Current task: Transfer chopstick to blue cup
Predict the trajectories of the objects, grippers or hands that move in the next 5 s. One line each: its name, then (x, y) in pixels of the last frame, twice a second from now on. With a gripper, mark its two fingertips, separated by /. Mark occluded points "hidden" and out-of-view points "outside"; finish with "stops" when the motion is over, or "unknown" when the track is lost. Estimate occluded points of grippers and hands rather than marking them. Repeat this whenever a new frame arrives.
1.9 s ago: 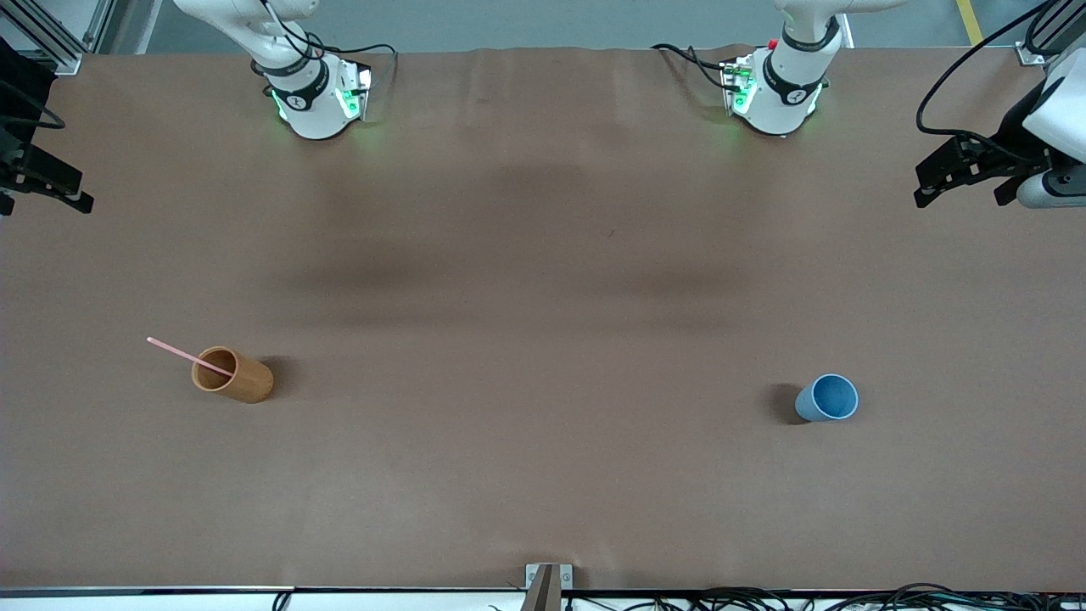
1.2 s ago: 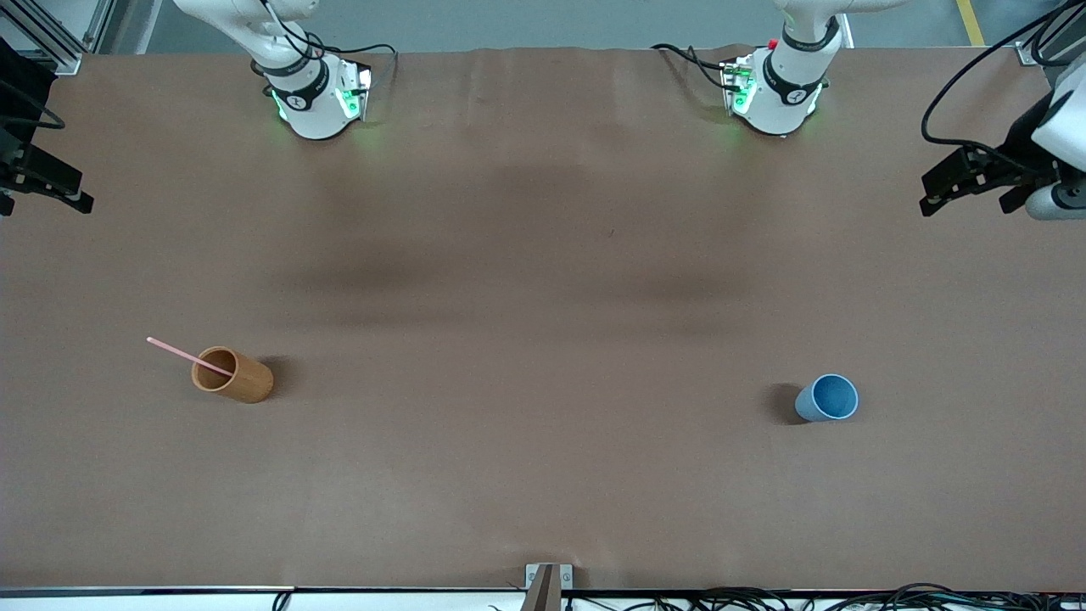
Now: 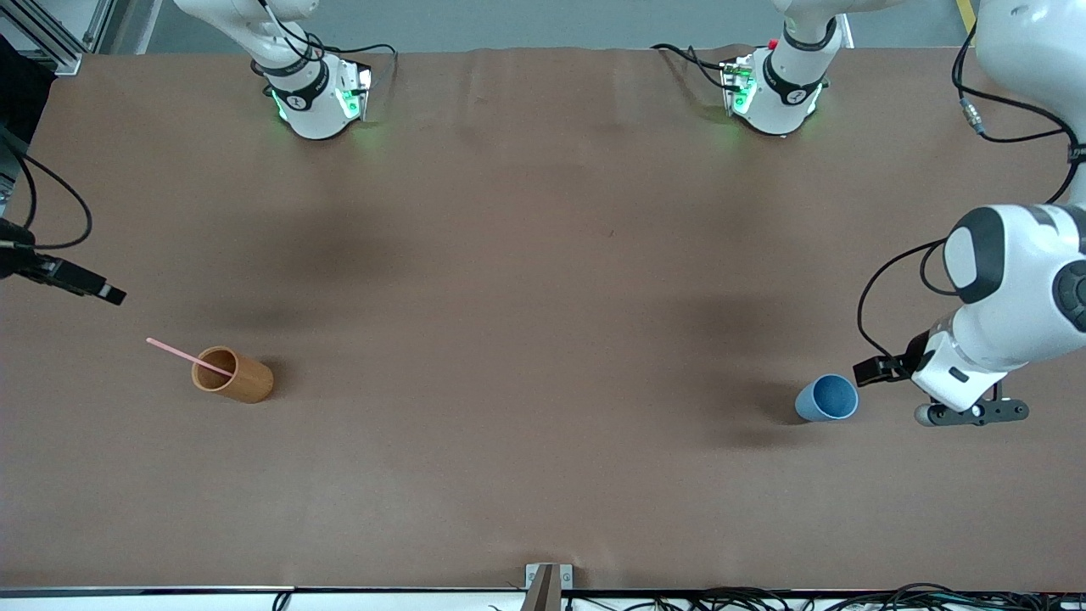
blue cup: (826, 399) (826, 399) (797, 390) (765, 380) (700, 359) (588, 323) (541, 314) stops
pink chopstick: (202, 362) (202, 362) (202, 362) (202, 362) (202, 362) (202, 362) (200, 359) (192, 349) (184, 338) (214, 324) (346, 300)
robot's left gripper: (862, 382)/(914, 378) (840, 394)/(880, 391) (837, 395)/(856, 393) (836, 401)/(838, 401) (719, 360)/(722, 360) (601, 318)/(604, 318) (554, 304)/(556, 304) (546, 314)/(566, 309) (602, 336)/(656, 318) (762, 306)/(829, 287) (906, 248)/(981, 238)
robot's right gripper: (88, 292)/(122, 300) (124, 333)/(145, 339) (143, 341)/(156, 345) (156, 340)/(165, 343) (158, 341)/(165, 343) (163, 342)/(167, 343) (161, 343)/(164, 344) (155, 345)/(158, 345) (111, 328)/(114, 328) (153, 306)/(158, 307) (314, 270)/(320, 272)

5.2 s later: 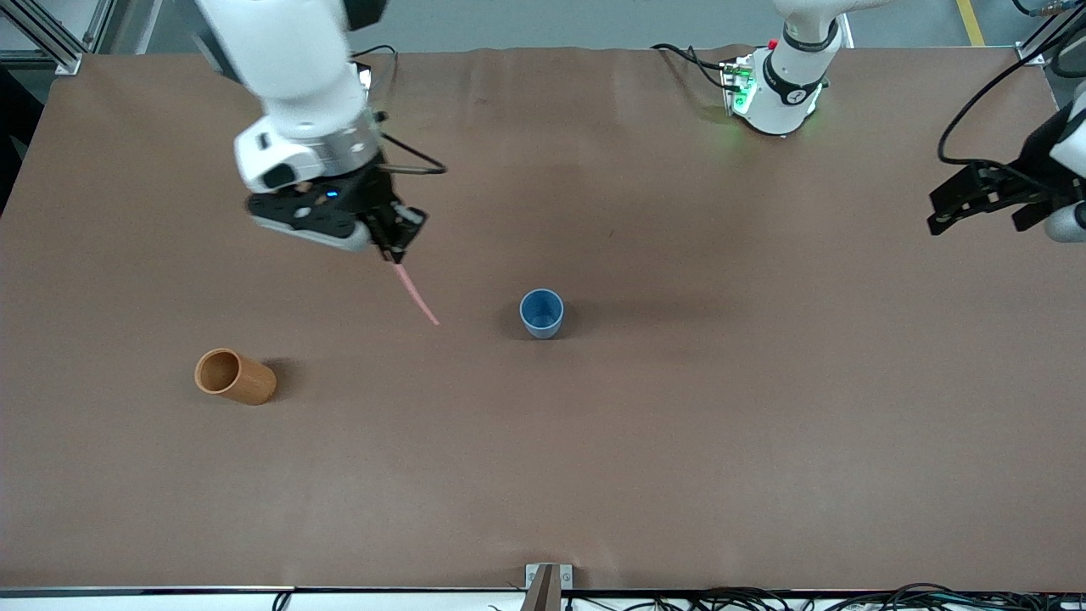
pink chopstick: (412, 289) (482, 279) (528, 276) (537, 283) (547, 286) stops
robot's left gripper: (937, 227)/(1015, 223) (944, 191)/(1022, 190) (933, 188)/(1009, 187) (926, 190)/(1001, 190) (923, 192)/(998, 193) stops
robot's right gripper: (396, 256)/(402, 258) (500, 233)/(506, 234) (521, 251)/(526, 252) (528, 261)/(533, 262) (526, 269)/(550, 273) (451, 303)/(507, 314) (257, 298)/(322, 310) (79, 260)/(148, 271) outside/(72, 223) outside/(56, 199) outside/(65, 204)

